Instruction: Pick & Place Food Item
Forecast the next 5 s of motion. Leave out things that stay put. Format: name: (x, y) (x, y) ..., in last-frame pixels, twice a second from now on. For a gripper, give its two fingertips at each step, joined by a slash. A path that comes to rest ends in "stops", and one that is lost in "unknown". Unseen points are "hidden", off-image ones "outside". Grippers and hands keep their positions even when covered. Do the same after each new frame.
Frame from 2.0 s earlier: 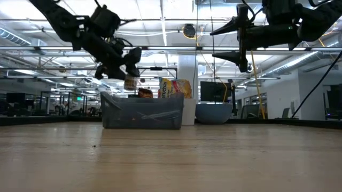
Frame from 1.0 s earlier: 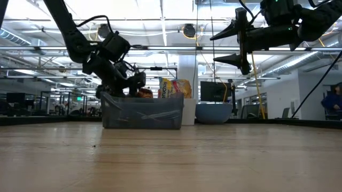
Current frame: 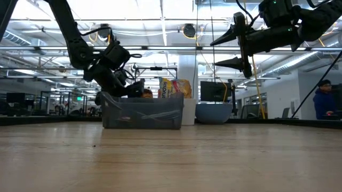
robot's left gripper: (129, 107)/(137, 105) (130, 106)/(138, 104) (130, 107)/(140, 105) (130, 107)/(141, 105) (132, 104)/(143, 101) (131, 71)/(141, 67) (115, 32)/(117, 27) (105, 12)/(105, 12) (106, 18)/(106, 17) (102, 35)/(103, 34) (86, 41)/(86, 40)
robot's right gripper: (210, 46)/(215, 64) (210, 47)/(215, 64) (210, 46)/(215, 64) (210, 47)/(215, 64) (210, 46)/(215, 64) (210, 40)/(213, 58) (236, 30)/(236, 32) (275, 41)/(275, 41) (264, 58)/(264, 58) (261, 83)/(261, 83) (264, 100)/(264, 100)

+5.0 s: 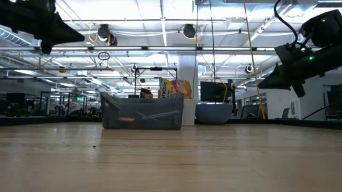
robot's left gripper: (86, 41)/(86, 40) (85, 45)/(85, 44) (86, 50)/(86, 50) (89, 61)/(89, 60) (91, 65)/(91, 64) stops
robot's right gripper: (264, 100)/(264, 100) (260, 95)/(260, 95) (257, 90)/(257, 90) (254, 71)/(254, 71) (258, 69)/(258, 69) (259, 81)/(259, 81) (257, 79)/(257, 79) (256, 77)/(256, 77) (257, 71)/(257, 71) (257, 65)/(257, 65) (257, 65)/(257, 65)

